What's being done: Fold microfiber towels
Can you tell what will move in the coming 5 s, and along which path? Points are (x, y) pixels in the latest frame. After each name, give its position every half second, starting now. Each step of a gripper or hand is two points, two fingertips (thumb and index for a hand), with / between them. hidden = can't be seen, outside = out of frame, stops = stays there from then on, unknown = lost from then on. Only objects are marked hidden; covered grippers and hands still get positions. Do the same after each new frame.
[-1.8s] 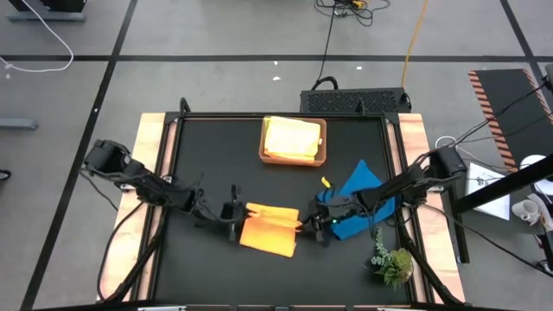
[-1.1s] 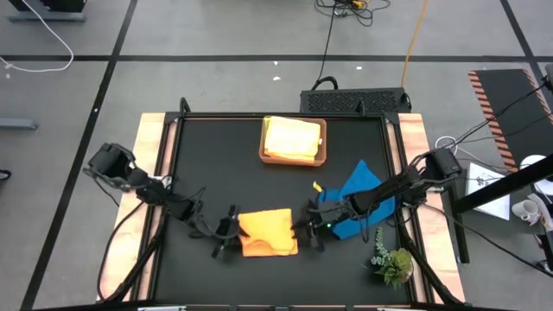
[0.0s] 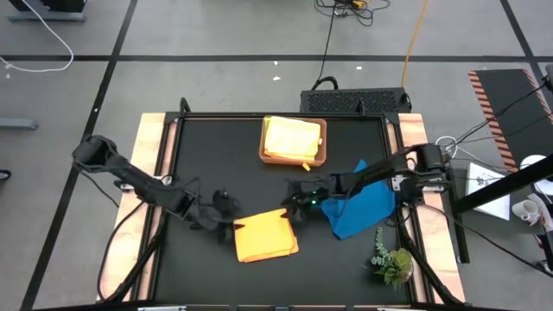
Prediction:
orange microfiber towel: (265, 236) (265, 236) (271, 212) (277, 189) (283, 161) (292, 143) (291, 138) stops
hand on the left: outside outside outside outside outside (249, 309)/(247, 301) (253, 295)/(248, 285) outside outside outside outside
robot's left gripper: (243, 212)/(245, 227) (238, 216)/(241, 226) (245, 228)/(246, 234) (255, 205)/(255, 205) (271, 147)/(271, 148) (279, 126)/(279, 127) (279, 113)/(281, 118) (273, 102)/(277, 116) (281, 177)/(281, 187) (283, 208)/(283, 218) (296, 197)/(298, 205)
robot's right gripper: (280, 216)/(280, 205) (279, 221)/(279, 212) (280, 217)/(280, 215) (284, 203)/(284, 203) (299, 159)/(299, 159) (312, 129)/(312, 129) (313, 128)/(316, 124) (324, 152)/(327, 144) (324, 199)/(326, 191) (323, 197)/(325, 191) (309, 187)/(309, 187)

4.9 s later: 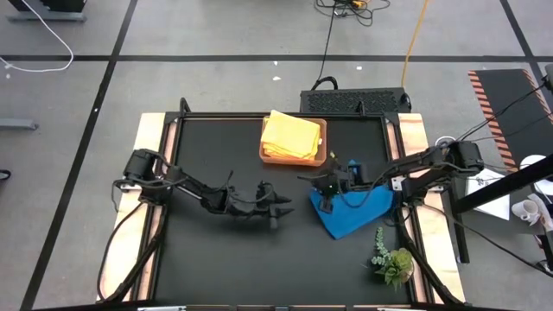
blue microfiber towel: (351, 202) (344, 201) (338, 200) (319, 203) (293, 209) (271, 215) (274, 222) (284, 233) (284, 233) (287, 228) (284, 225)
robot's left gripper: (292, 201)/(294, 209) (297, 184)/(301, 189) (299, 187)/(301, 192) (290, 190)/(290, 190) (249, 229)/(249, 229) (243, 253)/(243, 253) (241, 238)/(241, 238) (244, 225)/(244, 225) (244, 226)/(244, 226) (244, 223)/(244, 224) (249, 229)/(249, 230)
robot's right gripper: (314, 191)/(314, 190) (301, 188)/(301, 188) (300, 186)/(300, 186) (304, 183)/(305, 180) (296, 189)/(297, 181) (286, 206)/(286, 198) (302, 231)/(302, 224) (296, 215)/(296, 206) (294, 204)/(295, 197) (295, 196)/(295, 195) (303, 210)/(303, 210)

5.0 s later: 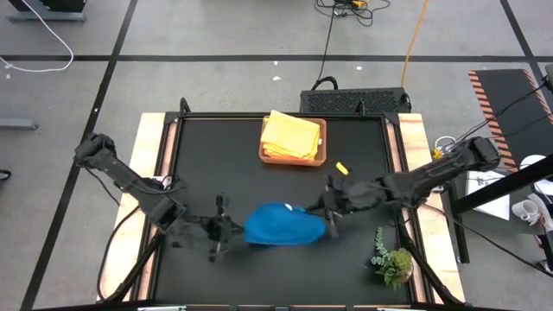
blue microfiber towel: (284, 225) (278, 249) (281, 232) (283, 221) (283, 231) (283, 235) (283, 235) (283, 235) (283, 234) (283, 233) (284, 230)
robot's left gripper: (249, 229)/(249, 230) (240, 239)/(240, 239) (249, 209)/(249, 209) (249, 196)/(249, 196) (249, 229)/(249, 229) (248, 240)/(248, 243) (251, 245)/(250, 250) (271, 223)/(269, 232) (298, 213)/(296, 226) (314, 207)/(313, 220) (313, 214)/(313, 215)
robot's right gripper: (303, 210)/(303, 210) (317, 238)/(317, 238) (310, 203)/(310, 203) (313, 194)/(313, 194) (317, 223)/(317, 223) (316, 249)/(315, 246) (315, 240)/(315, 233) (315, 222)/(317, 215) (312, 219)/(312, 218) stops

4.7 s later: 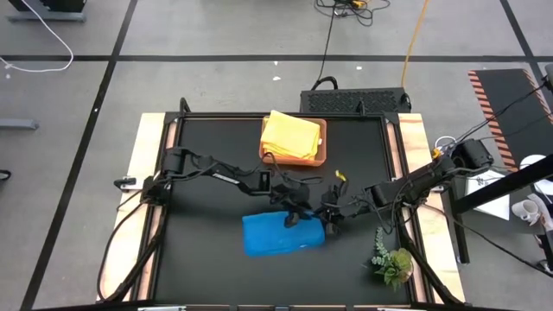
blue microfiber towel: (283, 232) (284, 228) (285, 226) (289, 219) (288, 216) (288, 213) (286, 239) (276, 229) (275, 211) (272, 215) (270, 219)
robot's left gripper: (312, 209)/(311, 220) (313, 214)/(313, 214) (313, 212)/(312, 212) (316, 206)/(316, 206) (308, 199)/(308, 199) (295, 202)/(295, 202) (275, 244)/(275, 244) (279, 208)/(279, 208) (279, 180)/(279, 181) (273, 187)/(273, 187) (263, 208)/(263, 210)
robot's right gripper: (311, 216)/(311, 216) (316, 219)/(317, 214) (323, 222)/(325, 213) (325, 218)/(325, 218) (322, 220)/(322, 220) (319, 218)/(319, 218) (320, 251)/(320, 251) (311, 222)/(311, 222) (309, 191)/(309, 191) (298, 205)/(298, 205) (288, 225)/(288, 224)

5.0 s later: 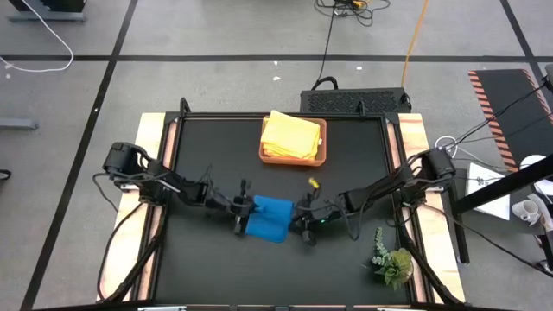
blue microfiber towel: (270, 219) (270, 221) (270, 224) (270, 225) (271, 226) (273, 217) (284, 169) (291, 144) (293, 140) stops
robot's left gripper: (263, 208)/(263, 210) (258, 219)/(256, 224) (251, 215)/(247, 228) (251, 197)/(254, 209) (255, 207)/(256, 213) (262, 207)/(262, 207) (280, 158)/(280, 159) (278, 123)/(278, 124) (278, 108)/(281, 115) (238, 121)/(240, 128) (205, 168)/(205, 168)
robot's right gripper: (288, 225)/(288, 224) (287, 243)/(286, 236) (284, 214)/(286, 205) (283, 212)/(286, 204) (282, 213)/(284, 207) (286, 209)/(286, 209) (298, 169)/(298, 169) (308, 133)/(308, 132) (309, 126)/(312, 123) (326, 136)/(329, 128) (353, 158)/(353, 158)

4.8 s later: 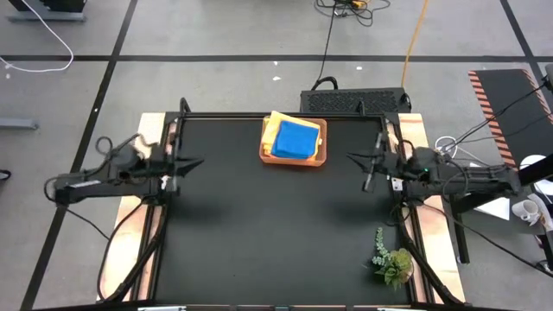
robot's left gripper: (207, 158)/(207, 159) (218, 182)/(218, 182) stops
robot's right gripper: (346, 152)/(347, 151) (348, 179)/(348, 179) (343, 183)/(343, 183) stops

